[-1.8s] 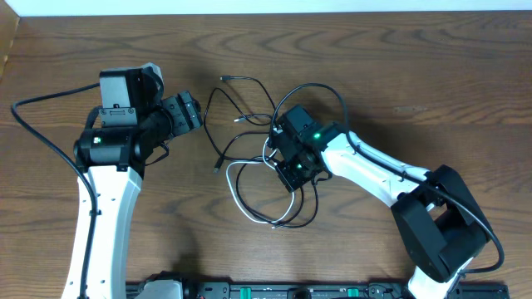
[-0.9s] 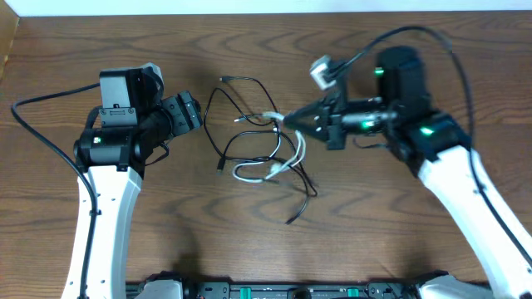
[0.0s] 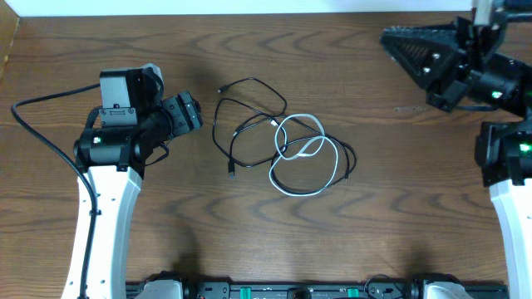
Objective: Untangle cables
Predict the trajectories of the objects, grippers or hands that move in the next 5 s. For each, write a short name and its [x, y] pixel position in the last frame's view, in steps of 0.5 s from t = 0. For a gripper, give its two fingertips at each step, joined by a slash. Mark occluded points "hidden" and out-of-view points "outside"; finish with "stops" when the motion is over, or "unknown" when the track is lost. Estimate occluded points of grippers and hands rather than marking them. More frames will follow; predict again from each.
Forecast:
white cable: [303, 154] [301, 156] [301, 156] [301, 156] [296, 159] [291, 161] [282, 163] [288, 140] [303, 112] [330, 95] [349, 81]
thin black cable: [251, 122] [251, 122] [251, 122] [251, 122] [251, 122] [251, 122] [251, 122] [252, 120] [255, 119] [264, 119] [274, 122]
thick black USB cable: [298, 156] [298, 156] [298, 156] [298, 156] [298, 157] [297, 158] [295, 157] [293, 148] [294, 139] [310, 141] [329, 143]
robot's left gripper: [163, 120]/[196, 106] [163, 120]/[196, 106] [163, 120]/[197, 107] [163, 121]/[197, 107] [163, 121]/[197, 107] [162, 121]/[197, 107] [162, 121]/[197, 107] [162, 121]/[197, 107] [162, 121]/[197, 107] [162, 121]/[197, 107] [188, 115]/[221, 113]
robot's right gripper: [382, 42]/[382, 42] [358, 76]/[366, 76] [310, 130]/[329, 116] [312, 158]/[327, 141] [306, 166]/[315, 151] [308, 173]/[313, 165] [300, 172]/[300, 172] [294, 130]/[294, 130] [318, 85]/[318, 85] [356, 57]/[356, 57] [369, 33]/[369, 33]

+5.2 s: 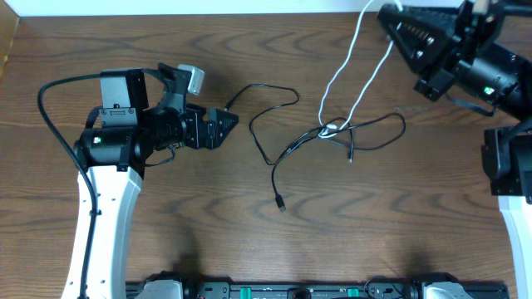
white cable: [357, 75] [368, 68] [374, 64] [374, 64] [374, 65] [394, 66] [434, 71] [449, 74] [447, 71] [472, 61] [481, 107]
thin black cable: [278, 123] [284, 123] [280, 122] [263, 119] [246, 116] [241, 115] [234, 113] [233, 120] [237, 133] stops
thick black USB cable: [337, 145] [350, 138] [350, 134] [332, 134] [313, 133] [318, 139] [343, 151] [361, 156] [366, 156] [348, 155] [339, 152]
robot's left gripper: [205, 112]/[235, 119] [239, 113]/[263, 138] [282, 107]/[302, 140] [317, 140]/[322, 151] [255, 109]/[257, 110] [216, 106]/[218, 107] [188, 113]/[190, 113] [187, 111]/[211, 109] [228, 111]/[259, 119] [239, 109]/[270, 120] [240, 109]/[270, 119]
robot's right gripper: [380, 17]/[380, 17] outside outside outside outside outside outside outside outside outside [525, 12]/[525, 12]

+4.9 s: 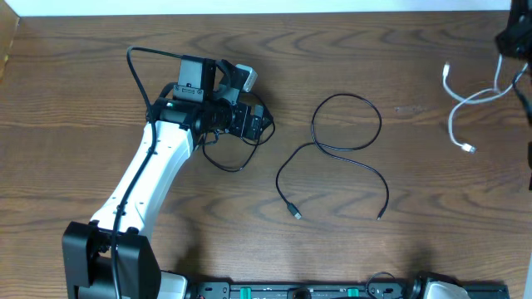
white cable: [480, 98] [486, 144] [507, 182] [518, 203] [513, 200] stops
thick black USB cable: [339, 152] [339, 152] [339, 152] [339, 152] [339, 152] [339, 152] [339, 152] [339, 152] [331, 152] [328, 139] [387, 75]
robot's left gripper: [240, 109]/[270, 120] [239, 109]/[270, 119] [239, 109]/[270, 119] [239, 109]/[270, 119] [239, 109]/[270, 119] [209, 106]/[244, 109] [175, 110]/[211, 106] [172, 113]/[208, 108] stops
robot's right gripper: outside outside outside outside outside [415, 88]/[457, 94] [318, 101]/[351, 98] [288, 123]/[310, 122] [298, 120]/[298, 120] [325, 69]/[325, 69] [458, 30]/[458, 30]

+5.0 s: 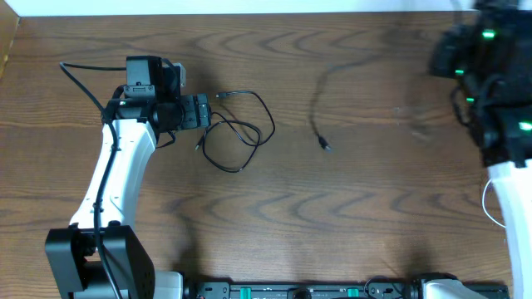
thick black USB cable: [387, 75] [478, 101] [495, 119] [514, 141] [524, 157] [523, 164] [522, 170] stops
robot's left gripper: [173, 116]/[208, 110] [173, 116]/[208, 111] [173, 116]/[208, 111] [173, 117]/[208, 111] [173, 117]/[208, 111] [173, 117]/[208, 112] [173, 117]/[208, 112] [164, 118]/[200, 112] [138, 123]/[174, 111] [136, 124]/[172, 112] [138, 130]/[173, 118]
robot's right gripper: [458, 30]/[458, 30] outside outside outside outside outside outside [418, 68]/[463, 68] [297, 91]/[329, 76] [230, 135]/[253, 112] [229, 142]/[239, 131]

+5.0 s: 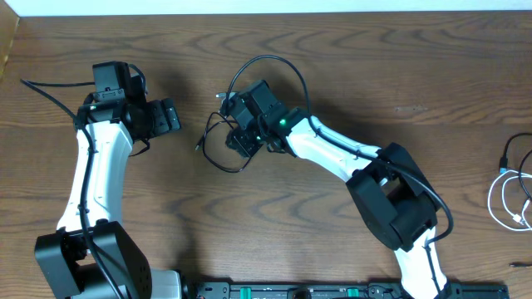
thin black cable: [237, 133] [245, 126] [330, 68] [436, 58] [495, 96] [517, 115] stops
robot's right gripper: [229, 142]/[239, 131] [249, 127]/[249, 127] [334, 54]/[334, 54] [460, 39]/[460, 39] outside outside [529, 73]/outside [427, 64]/[468, 73] [358, 73]/[397, 72] stops

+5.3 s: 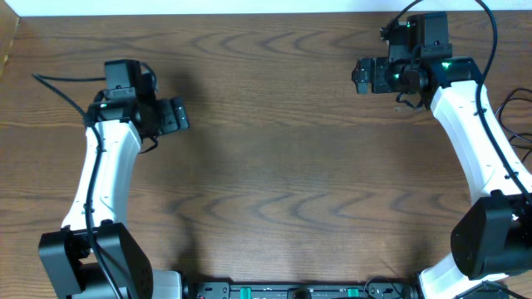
robot's left gripper: [147, 124]/[183, 114] [156, 91]/[198, 91] [147, 122]/[193, 124] [151, 157]/[194, 157] [152, 170]/[193, 169] stops
robot's right gripper: [354, 75]/[393, 72] [354, 75]/[393, 72] [354, 75]/[393, 72] [354, 75]/[393, 72] [354, 75]/[392, 72] [354, 75]/[392, 72] [354, 75]/[392, 72] [356, 78]/[396, 76] [363, 68]/[404, 64] [378, 112]/[421, 106] [394, 149]/[439, 147]

